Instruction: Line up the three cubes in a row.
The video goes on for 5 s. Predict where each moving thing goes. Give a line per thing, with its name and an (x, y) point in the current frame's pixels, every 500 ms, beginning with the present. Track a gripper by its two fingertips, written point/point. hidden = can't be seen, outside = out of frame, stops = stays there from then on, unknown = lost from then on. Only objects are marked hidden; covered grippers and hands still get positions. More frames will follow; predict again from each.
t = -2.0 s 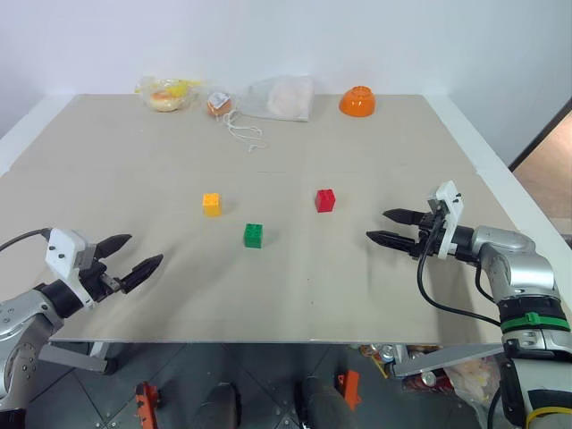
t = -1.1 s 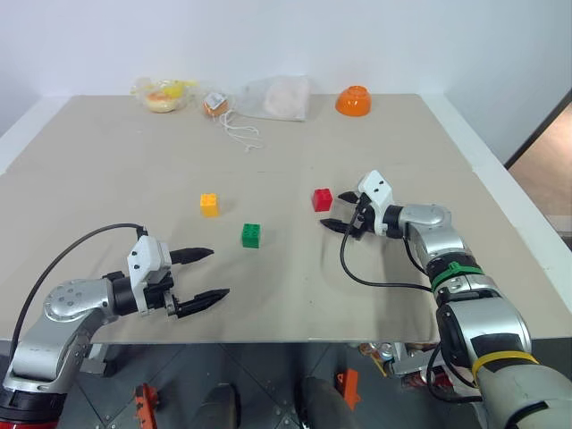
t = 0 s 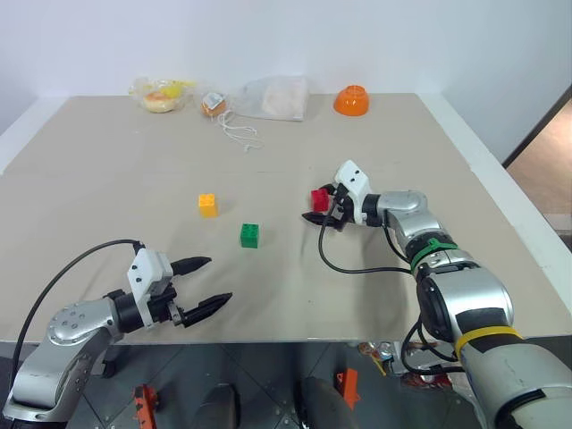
red cube: (321, 199) (322, 201) (322, 205) (311, 223) stops
left gripper: (212, 259)/(233, 293) (214, 253)/(235, 287) (215, 252)/(237, 286) (197, 232)/(219, 262) (198, 237)/(221, 265) (199, 238)/(222, 265) (197, 242)/(221, 268) stops
right gripper: (320, 188)/(301, 214) (323, 188)/(306, 214) (323, 195)/(314, 209) (314, 210)/(311, 224) (315, 209)/(310, 223) (306, 214)/(303, 229) (307, 212)/(303, 228) (315, 210)/(311, 223) (312, 205)/(307, 217) (313, 195)/(306, 207) (313, 196)/(306, 209)

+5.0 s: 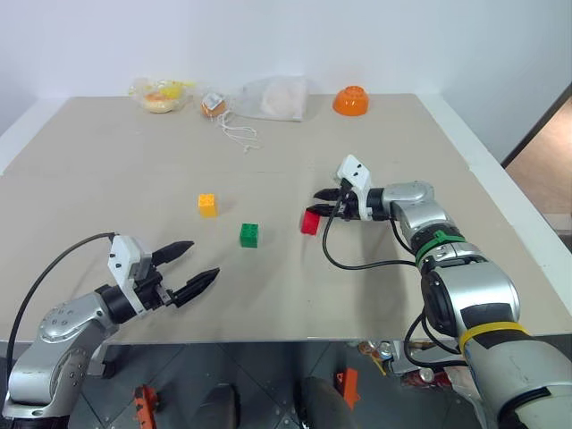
red cube: (310, 223) (313, 217) (314, 213) (320, 210) (318, 210) (314, 208) stops
left gripper: (195, 242)/(220, 268) (195, 240)/(221, 266) (198, 240)/(224, 265) (204, 240)/(229, 267) (206, 242)/(231, 267) (206, 236)/(231, 263) (208, 239)/(231, 266) (214, 236)/(237, 264) (219, 227)/(244, 256) stops
right gripper: (313, 196)/(306, 209) (319, 189)/(311, 203) (324, 189)/(316, 204) (367, 167)/(359, 176) (360, 189)/(349, 200) (357, 196)/(340, 213) (338, 226)/(321, 251) (336, 219)/(311, 238) (330, 213)/(303, 229) (320, 203)/(293, 219) (317, 202)/(297, 215)

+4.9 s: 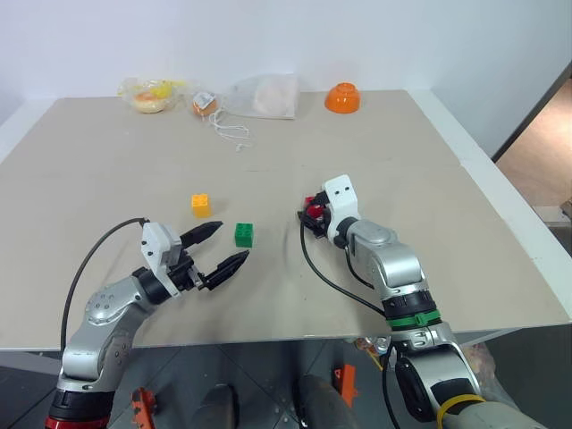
red cube: (314, 207) (303, 219) (305, 232) (307, 239) (306, 241) (307, 241) (310, 240) (314, 240) stops
left gripper: (223, 223)/(249, 250) (213, 234)/(237, 263) (200, 239)/(223, 268) (193, 243)/(216, 272) (196, 240)/(219, 269) (204, 245)/(231, 265) (216, 240)/(245, 253) (228, 232)/(258, 242) (239, 232)/(270, 243) (240, 230)/(270, 240) (238, 230)/(257, 237)
right gripper: (319, 199)/(298, 212) (308, 213)/(294, 228) (308, 223)/(299, 242) (308, 228)/(303, 249) (302, 228)/(300, 258) (322, 187)/(321, 222) (325, 173)/(324, 209) (316, 178)/(315, 214) stops

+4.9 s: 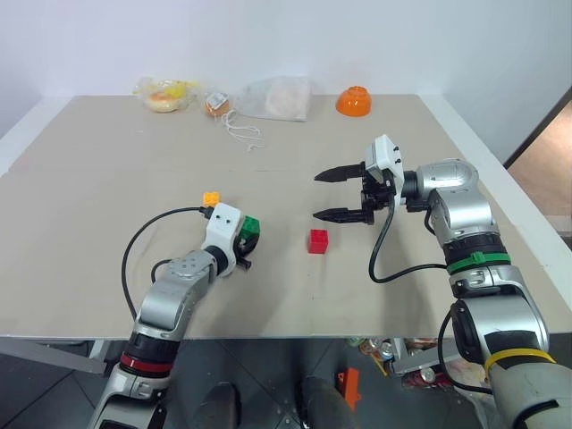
green cube: (249, 229) (245, 240) (260, 241) (272, 245) (276, 245) (280, 244) (279, 243) (276, 242) (277, 241) (279, 240) (281, 240)
left gripper: (239, 228)/(257, 234) (238, 238)/(254, 248) (255, 236)/(267, 253) (267, 239)/(278, 257) (272, 239)/(282, 257) (275, 237)/(285, 255) (275, 235)/(283, 260) (224, 226)/(238, 251) (183, 214)/(209, 228) (182, 211)/(215, 218) (194, 209)/(226, 214)
right gripper: (314, 179)/(313, 214) (315, 177)/(314, 213) (335, 183)/(332, 220) (353, 202)/(347, 237) (354, 206)/(348, 240) (351, 205)/(345, 239) (350, 201)/(344, 236) (346, 196)/(339, 230) (334, 191)/(328, 226) (328, 187)/(322, 223) (328, 175)/(318, 210)

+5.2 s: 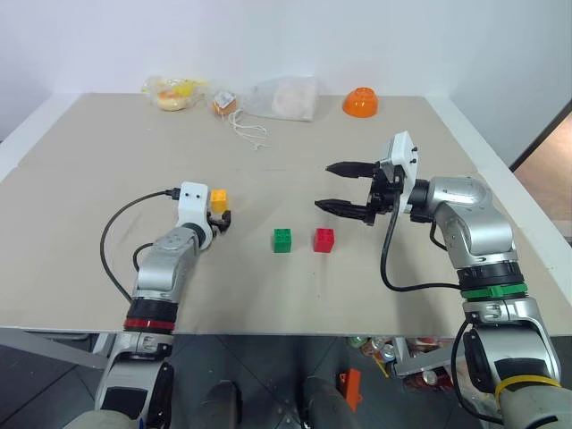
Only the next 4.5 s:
red cube: (324, 240) (325, 240) (321, 239) (324, 240) (320, 239) (320, 239) (320, 239) (320, 239) (310, 237) (315, 238)
green cube: (282, 240) (283, 240) (280, 240) (282, 240) (278, 240) (278, 240) (278, 240) (278, 240) (268, 239) (273, 239)
yellow cube: (219, 200) (220, 199) (225, 199) (217, 233) (236, 234) (236, 242) stops
left gripper: (197, 205)/(230, 210) (207, 198)/(238, 204) (217, 197)/(238, 203) (214, 230)/(231, 242) (232, 230)/(248, 246) (232, 237)/(248, 256) (237, 232)/(250, 256) (248, 225)/(252, 258) (200, 233)/(207, 263) (155, 241)/(179, 264)
right gripper: (325, 169)/(314, 203) (325, 170)/(314, 203) (326, 172)/(315, 205) (330, 174)/(320, 207) (335, 175)/(324, 208) (337, 177)/(327, 210) (338, 178)/(328, 211) (340, 178)/(329, 211) (344, 178)/(332, 210) (357, 188)/(340, 211)

